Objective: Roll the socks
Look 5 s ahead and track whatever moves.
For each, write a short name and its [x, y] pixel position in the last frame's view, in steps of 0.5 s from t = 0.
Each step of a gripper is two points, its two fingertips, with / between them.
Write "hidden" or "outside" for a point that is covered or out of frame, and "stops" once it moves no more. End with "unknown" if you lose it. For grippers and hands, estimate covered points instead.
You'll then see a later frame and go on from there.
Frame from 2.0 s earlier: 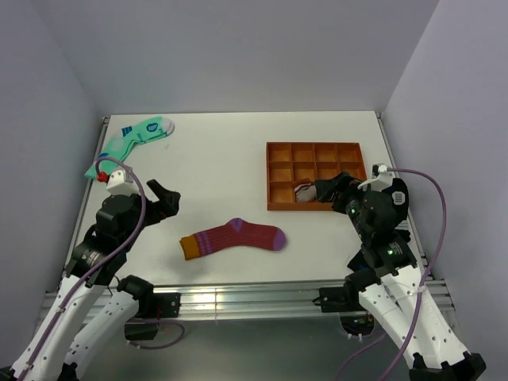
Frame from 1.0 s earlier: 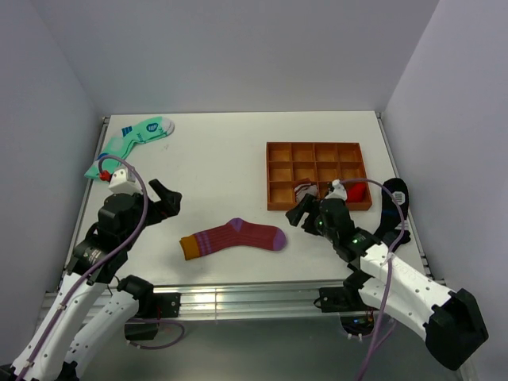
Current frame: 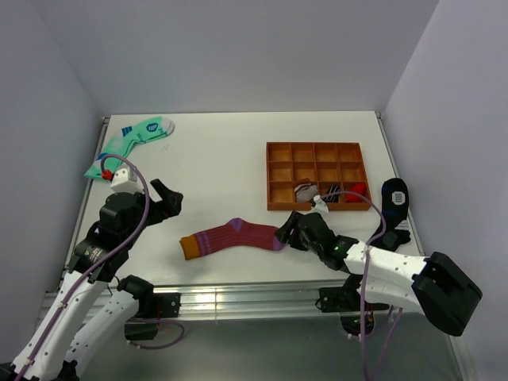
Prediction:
maroon sock with purple toe and orange cuff: [233, 237] [233, 237] [233, 237] [233, 237] [233, 237] [233, 237] [233, 237] [233, 237] [233, 237] [239, 234] [247, 233]
robot's left gripper: [155, 202]/[180, 194] [155, 202]/[180, 194] [165, 206]/[181, 198] [172, 237]/[177, 233] [176, 237]/[176, 237] [177, 238]/[177, 238] [179, 238]/[179, 238] [179, 238]/[179, 238] [179, 238]/[179, 238] [183, 238]/[183, 238] [196, 243]/[196, 243]
robot's right gripper: [276, 232]/[288, 237] [272, 235]/[281, 238] [276, 235]/[280, 236] [278, 233]/[281, 234] [276, 232]/[278, 233] [258, 218]/[261, 219] [270, 227]/[279, 230] [278, 240]/[290, 246] [272, 237]/[280, 242] [283, 228]/[284, 229] [289, 225]/[290, 226]

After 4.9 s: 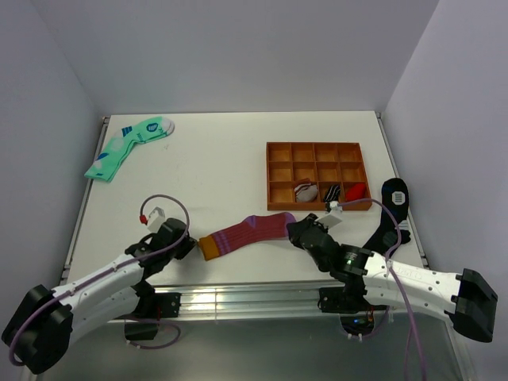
maroon sock with purple toe and orange cuff: [247, 233] [245, 235] [242, 236] [239, 237] [234, 238] [231, 239] stops
robot's left gripper: [195, 240]/[195, 240] [196, 247]/[196, 247] [196, 250]/[196, 250] [203, 249]/[203, 249] [203, 249]/[203, 249] [203, 249]/[203, 249] [203, 249]/[203, 249] [200, 250]/[200, 250] [196, 250]/[196, 250] [187, 244]/[189, 241] [179, 230]/[182, 226]
robot's right gripper: [289, 225]/[290, 225] [283, 229]/[284, 229] [270, 229]/[271, 229] [251, 228]/[252, 228] [225, 234]/[226, 234] [216, 244]/[217, 244] [206, 245]/[211, 245] [202, 243]/[219, 242] [215, 233]/[228, 233] [200, 247]/[213, 242] [198, 250]/[210, 246]

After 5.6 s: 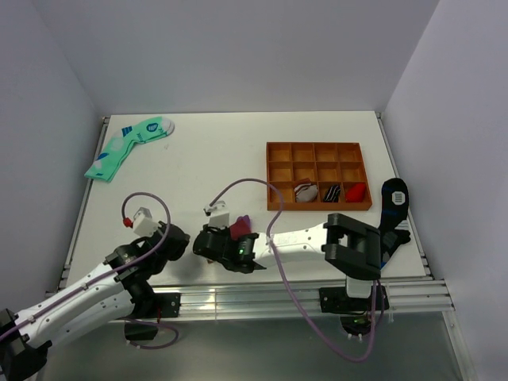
maroon sock with purple toe and orange cuff: [229, 239] [230, 239] [232, 239] [231, 239] [230, 239] [229, 239] [229, 240] [228, 240] [222, 245] [220, 254] [221, 254]
robot's left gripper: [185, 237]/[187, 235] [203, 236]/[204, 235] [207, 241]/[207, 240] [199, 242]/[199, 241] [198, 241]/[199, 241] [198, 242]/[199, 241] [216, 224]/[216, 224] [209, 243]/[209, 243] [209, 243]/[210, 243] [203, 228]/[204, 227] [202, 214]/[202, 214]
robot's right gripper: [208, 242]/[210, 242] [233, 228]/[234, 228] [230, 232]/[231, 232] [213, 240]/[214, 239] [208, 245]/[213, 244] [207, 241]/[219, 239] [228, 237]/[232, 237] [238, 234]/[241, 234] [239, 238]/[241, 238] [226, 260]/[228, 260] [231, 240]/[237, 240]

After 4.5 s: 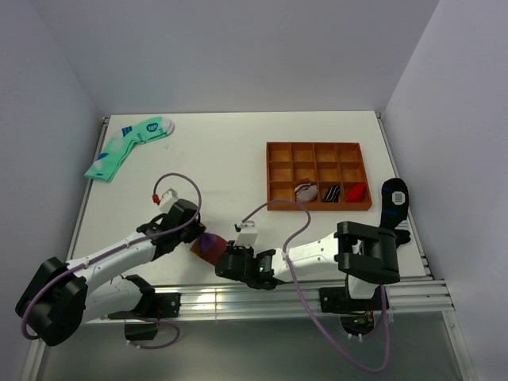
maroon sock with purple toe and orange cuff: [220, 254] [221, 254] [222, 254] [224, 254] [225, 253] [225, 250] [222, 246] [219, 243] [216, 239] stops
robot's left gripper: [203, 228]/[204, 227] [202, 214]/[202, 214] [194, 247]/[194, 247] [189, 251]/[189, 251] [197, 258]/[197, 258] [207, 244]/[207, 244] [218, 219]/[218, 219] [206, 219]/[206, 219] [202, 234]/[202, 234] [203, 234]/[203, 234] [210, 210]/[210, 210]
robot's right gripper: [226, 260]/[228, 260] [231, 240]/[237, 240] [239, 229]/[244, 228] [238, 236]/[243, 234] [238, 236]/[242, 235] [249, 243]/[252, 242] [232, 249]/[236, 248] [238, 237]/[242, 237] [231, 228]/[234, 227] [235, 225]/[239, 224] [242, 226]/[245, 225]

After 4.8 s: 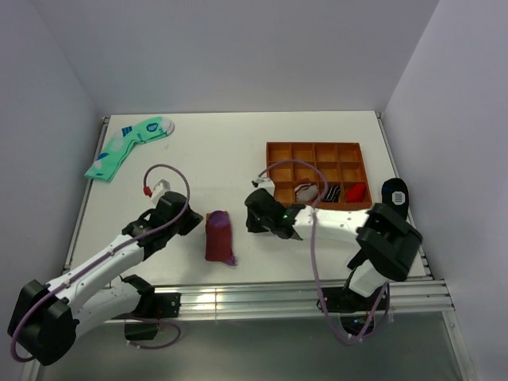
robot's left gripper: [201, 217]/[201, 217] [223, 218]/[224, 217] [225, 223]/[226, 223] [224, 220]/[225, 220] [226, 219]/[228, 219] [226, 219]/[228, 218] [209, 215]/[213, 213] [193, 229]/[197, 226] [196, 229]/[201, 226] [200, 226]/[204, 223] [207, 221]/[210, 219]
robot's right gripper: [247, 223]/[251, 223] [224, 241]/[227, 240] [217, 256]/[220, 255] [216, 257]/[220, 255] [220, 254]/[228, 247] [223, 244]/[230, 236] [223, 248]/[229, 239] [221, 253]/[227, 246] [227, 245]/[232, 240] [238, 242]/[241, 239] [232, 252]/[235, 249]

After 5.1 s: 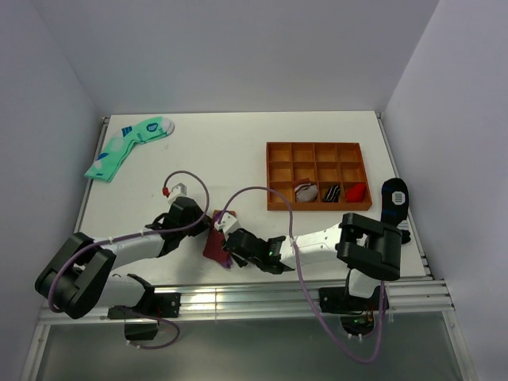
maroon sock with purple toe and orange cuff: [221, 238] [221, 238] [221, 238] [221, 238] [221, 238] [221, 238] [221, 238] [222, 238] [225, 239] [228, 244] [232, 246]
robot's left gripper: [207, 221]/[211, 219] [211, 221]/[215, 218] [206, 218]/[211, 215] [194, 214]/[199, 210] [187, 214]/[192, 210] [186, 215]/[192, 211] [187, 216]/[192, 212] [188, 215]/[193, 211] [198, 223]/[203, 220] [202, 229]/[208, 227] [205, 236]/[219, 232]
robot's right gripper: [231, 252]/[234, 249] [231, 252]/[235, 248] [225, 245]/[232, 238] [210, 260]/[217, 250] [210, 262]/[217, 251] [211, 263]/[218, 252] [212, 259]/[218, 251] [215, 254]/[218, 252] [223, 255]/[225, 254] [228, 262]/[229, 262] [231, 264]/[232, 264]

